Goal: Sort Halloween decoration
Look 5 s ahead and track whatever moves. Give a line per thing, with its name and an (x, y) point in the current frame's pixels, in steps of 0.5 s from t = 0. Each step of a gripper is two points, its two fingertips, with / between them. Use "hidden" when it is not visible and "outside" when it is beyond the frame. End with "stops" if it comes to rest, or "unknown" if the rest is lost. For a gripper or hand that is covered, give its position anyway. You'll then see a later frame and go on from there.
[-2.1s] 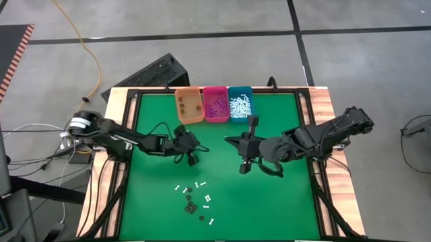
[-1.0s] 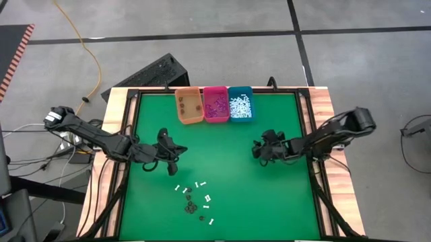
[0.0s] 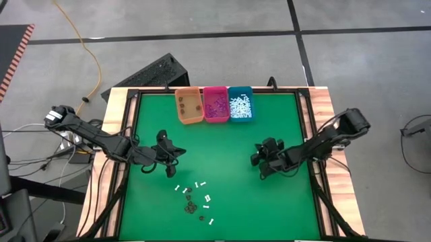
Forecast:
robot's right gripper: (256, 145)/(256, 145) (254, 150)/(257, 145) (257, 154)/(261, 146) (257, 155)/(260, 151) (254, 154)/(254, 154) (239, 130)/(239, 130) (241, 102)/(243, 100) (222, 143)/(224, 137) (201, 180)/(200, 174) (202, 187)/(201, 181) (204, 182)/(204, 182)

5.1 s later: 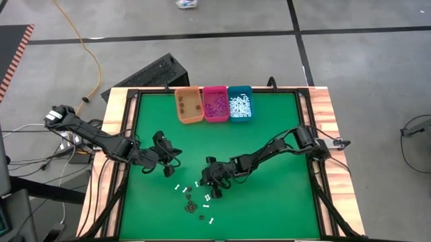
small white toy bone: (197, 184) (197, 184) (197, 184) (197, 184) (197, 184) (197, 184) (197, 185) (197, 199) stops
small white toy bone: (207, 198) (207, 198) (207, 198) (207, 198) (207, 198) hidden hidden hidden hidden (207, 199) (215, 211)
robot's left gripper: (182, 151)/(182, 151) (182, 151)/(182, 151) (181, 151)/(181, 151) (181, 152)/(181, 152) (171, 153)/(171, 153) stops
robot's right gripper: (204, 182)/(204, 182) (205, 156)/(205, 156) (229, 103)/(229, 103) (236, 101)/(239, 97) (203, 156)/(203, 149) (193, 185)/(194, 178) (196, 183)/(198, 176) (197, 184)/(199, 178) (203, 202)/(204, 195) (207, 201)/(209, 194) (212, 193)/(214, 187)

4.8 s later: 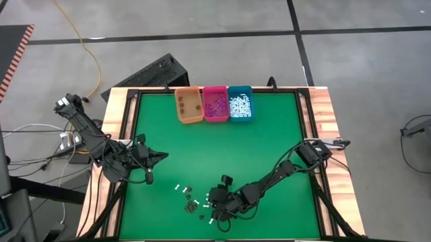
small white toy bone: (209, 196) hidden hidden hidden hidden (226, 149) (226, 149) (226, 149) (224, 149) hidden hidden
small white toy bone: (208, 201) (226, 227) (227, 225) stops
robot's right gripper: (210, 196)/(213, 190) (212, 186)/(213, 182) (210, 179)/(210, 179) (216, 156)/(216, 156) (222, 150)/(225, 146) (228, 156)/(231, 152) (229, 155)/(229, 155) (229, 144)/(229, 144) (222, 149)/(228, 143) (227, 150)/(227, 150) (225, 132)/(225, 132)

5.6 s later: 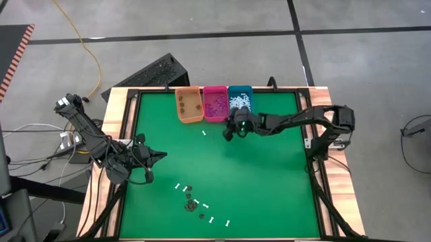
small white toy bone: (203, 133) (199, 136) hidden (216, 152) hidden (231, 159) hidden (229, 158) (227, 155) (221, 132) (220, 130)
robot's right gripper: (223, 122)/(225, 119) (200, 137)/(203, 132) (197, 136)/(201, 130) (199, 139)/(201, 136) (211, 146)/(212, 144) (232, 165)/(234, 156) (227, 164)/(230, 154) (230, 162)/(232, 156) (231, 160)/(231, 158) (230, 158)/(230, 157) (222, 136)/(226, 131)

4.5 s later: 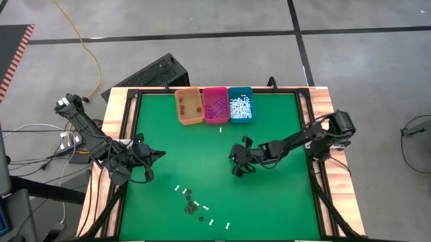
small white toy bone: (220, 130) (220, 130) hidden hidden hidden (220, 127) hidden (238, 108) stops
robot's right gripper: (229, 157)/(230, 156) (222, 135)/(226, 130) (218, 130)/(223, 126) (218, 131)/(222, 128) (222, 131)/(222, 131) (221, 128)/(221, 128) (240, 110)/(241, 109) (229, 132)/(234, 126) (236, 211)/(234, 201) (230, 232)/(224, 224) (230, 224)/(227, 220)

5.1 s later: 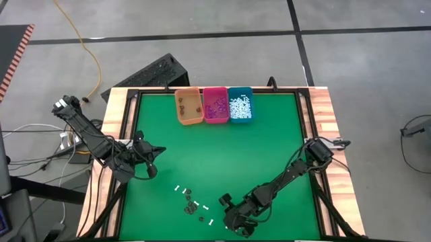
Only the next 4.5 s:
small white toy bone: (228, 226) (224, 223) (217, 212) (212, 189) (209, 173) (209, 173) (209, 173) hidden hidden hidden
robot's right gripper: (229, 224)/(226, 221) (224, 219)/(223, 219) (216, 208)/(216, 207) (212, 184)/(212, 184) (215, 159)/(215, 159) (201, 166)/(202, 162) (206, 174)/(208, 168) (205, 175)/(208, 167) (209, 173)/(211, 170) (210, 172)/(210, 171)

